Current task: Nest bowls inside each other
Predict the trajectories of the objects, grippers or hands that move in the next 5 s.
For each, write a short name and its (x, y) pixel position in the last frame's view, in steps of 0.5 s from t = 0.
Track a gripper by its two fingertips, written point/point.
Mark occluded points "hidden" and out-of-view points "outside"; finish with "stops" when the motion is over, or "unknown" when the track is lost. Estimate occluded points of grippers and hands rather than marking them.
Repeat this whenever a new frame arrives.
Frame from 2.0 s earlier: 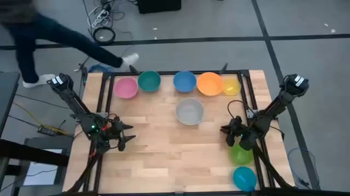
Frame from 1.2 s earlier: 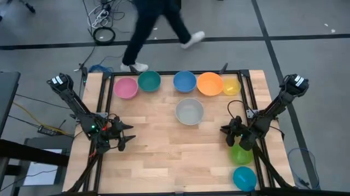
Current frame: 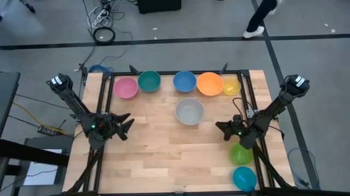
robot's left gripper: (130, 114)/(134, 120) (136, 115)/(139, 123) (133, 122)/(130, 134) (137, 124)/(134, 136) (142, 120)/(142, 131) (148, 120)/(149, 130) (154, 122)/(155, 133) stops
robot's right gripper: (215, 123)/(216, 122) (210, 112)/(211, 111) (205, 106)/(205, 105) (196, 106)/(197, 105) (204, 93)/(206, 91) (203, 91)/(205, 90) (209, 91)/(211, 90) (209, 98)/(210, 96) (207, 96)/(208, 94) stops

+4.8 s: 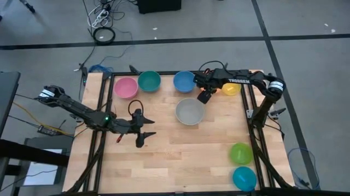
orange bowl: (211, 83) (208, 86) (205, 89) (199, 98) (192, 110) stops
robot's left gripper: (155, 123)/(156, 133) (155, 122)/(156, 133) (151, 119)/(154, 128) (151, 113)/(155, 122) (151, 113)/(155, 122) (149, 109)/(154, 117) (148, 96)/(154, 104) (141, 84)/(147, 93) (138, 82)/(145, 90) stops
robot's right gripper: (206, 95)/(210, 90) (207, 97)/(208, 95) (206, 96)/(206, 96) (187, 110)/(187, 110) (186, 125)/(187, 123) (177, 116)/(180, 109) (178, 99)/(180, 95) (185, 93)/(188, 88) (187, 93)/(190, 89) (189, 89)/(191, 85) (190, 82)/(190, 82)

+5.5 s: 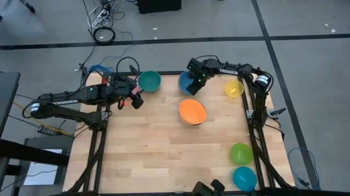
blue bowl: (189, 83) (195, 88) (202, 90) (201, 91) (200, 90) (200, 90) (200, 90) (200, 90) (198, 96) (196, 102) (194, 109)
robot's right gripper: (195, 90)/(195, 90) (201, 98)/(201, 98) (197, 99)/(197, 99) (194, 97)/(196, 94) (193, 98)/(195, 94) (193, 98)/(195, 95) (188, 96)/(190, 93) (191, 98)/(193, 95) (193, 97)/(193, 96) (186, 102)/(186, 102) (187, 118)/(187, 118)

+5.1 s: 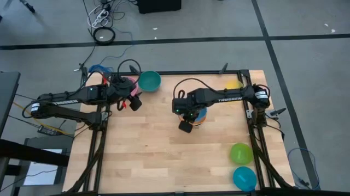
grey bowl: (191, 114) (192, 115) (192, 115) (192, 115) (192, 115) (192, 115) (192, 115) (192, 115) (201, 116) (203, 117) (190, 114)
orange bowl: (192, 112) (192, 113) (192, 113) (192, 113) (192, 113) (192, 113) (192, 113) (192, 113) (201, 115) (203, 116) (190, 113)
blue bowl: (194, 110) (192, 113) (192, 113) (192, 113) (192, 113) (192, 113) (192, 113) (192, 113) (202, 115) (204, 115) (190, 112)
pink bowl: (126, 88) (126, 88) (126, 88) (127, 88) (129, 88) (132, 89) (135, 89) (165, 99) (188, 105) (199, 112) (190, 110)
robot's left gripper: (135, 84)/(142, 92) (135, 84)/(142, 92) (137, 83)/(143, 91) (127, 92)/(134, 99) (131, 97)/(137, 104) (131, 99)/(133, 102) (144, 100)/(144, 100) (167, 108)/(167, 108) (189, 118)/(189, 118) (199, 123)/(199, 123) (187, 123)/(187, 123)
robot's right gripper: (188, 120)/(188, 120) (184, 119)/(185, 116) (165, 109)/(167, 104) (164, 96)/(165, 90) (181, 75)/(183, 69) (182, 76)/(185, 71) (185, 79)/(189, 73) (194, 71)/(197, 65) (204, 68)/(208, 63) (210, 67)/(214, 62) (211, 67)/(215, 62)

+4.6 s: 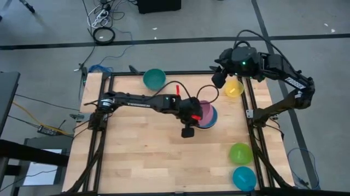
grey bowl: (203, 117) (187, 113) hidden hidden hidden hidden (183, 113) stops
orange bowl: (203, 116) (187, 112) (184, 112) stops
blue bowl: (203, 115) (187, 112) (184, 111) stops
pink bowl: (200, 113) (187, 109) (185, 109) stops
dark teal bowl: (155, 79) (155, 79) (155, 79) (155, 79) (155, 79) (155, 79) (155, 79) (155, 79) (155, 80) (155, 80) (162, 83)
robot's left gripper: (199, 125)/(199, 125) (185, 122)/(185, 122) (188, 120)/(188, 120) (183, 120)/(183, 121) (182, 120)/(182, 121) (179, 108)/(179, 116) (162, 88)/(164, 95) (154, 85)/(156, 92) (154, 84)/(156, 91) (154, 93)/(154, 94) (164, 94)/(164, 94)
robot's right gripper: (211, 67)/(215, 62) (211, 67)/(215, 62) (211, 68)/(215, 62) (211, 68)/(215, 63) (211, 68)/(215, 63) (211, 68)/(215, 63) (213, 76)/(216, 70) (213, 78)/(216, 71) (212, 77)/(216, 71) (212, 76)/(216, 70) (213, 73)/(218, 67)

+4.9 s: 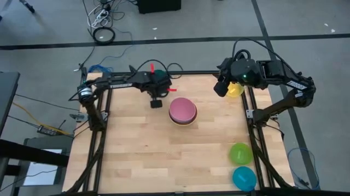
dark teal bowl: (159, 80) (177, 95) (181, 108) stops
robot's left gripper: (159, 93)/(159, 93) (175, 110)/(175, 110) (178, 119)/(178, 120) (178, 111)/(177, 119) (184, 113)/(183, 122) (180, 119)/(180, 126) (186, 112)/(186, 121) (181, 107)/(182, 115) (180, 107)/(181, 114) (165, 92)/(167, 100) (152, 88)/(155, 95)
robot's right gripper: (213, 74)/(217, 68) (214, 70)/(219, 64) (214, 71)/(218, 65) (214, 74)/(218, 68) (213, 80)/(216, 73) (212, 79)/(216, 73) (212, 79)/(216, 73) (212, 79)/(216, 73) (212, 83)/(215, 77) (218, 118)/(222, 113) (233, 115)/(238, 111)

